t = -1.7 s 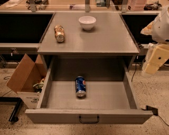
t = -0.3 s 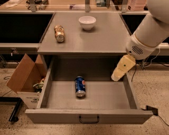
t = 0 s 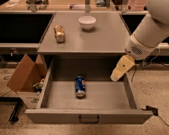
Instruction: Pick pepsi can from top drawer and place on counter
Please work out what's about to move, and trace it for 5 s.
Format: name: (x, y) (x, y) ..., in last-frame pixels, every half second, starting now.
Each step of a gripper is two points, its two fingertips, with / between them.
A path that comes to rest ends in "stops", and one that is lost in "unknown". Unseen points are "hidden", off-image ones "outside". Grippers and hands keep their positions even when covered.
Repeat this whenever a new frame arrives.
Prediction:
robot gripper with yellow fingers: (113, 80)/(130, 50) (98, 79)/(118, 59) (90, 79)/(112, 67) (85, 80)/(110, 73) (79, 81)/(108, 80) (76, 80)/(105, 80) (73, 80)/(101, 80) (70, 81)/(97, 81) (68, 84)/(95, 83) (70, 87)/(93, 86) (74, 88)/(90, 86)

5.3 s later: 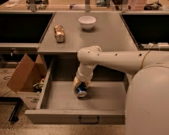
blue pepsi can: (81, 87) (90, 84) (100, 79) (103, 71) (106, 64) (108, 57) (109, 54) (110, 41) (109, 36) (108, 36) (107, 36)
robot gripper with yellow fingers: (75, 88)/(88, 86) (84, 84)/(98, 83) (94, 79)/(108, 79) (96, 71)/(111, 71) (99, 63)/(114, 63) (101, 56)/(116, 56) (102, 52)/(117, 54) (103, 38)/(118, 41) (102, 34)/(116, 37) (101, 34)/(114, 36) (101, 34)/(113, 37)

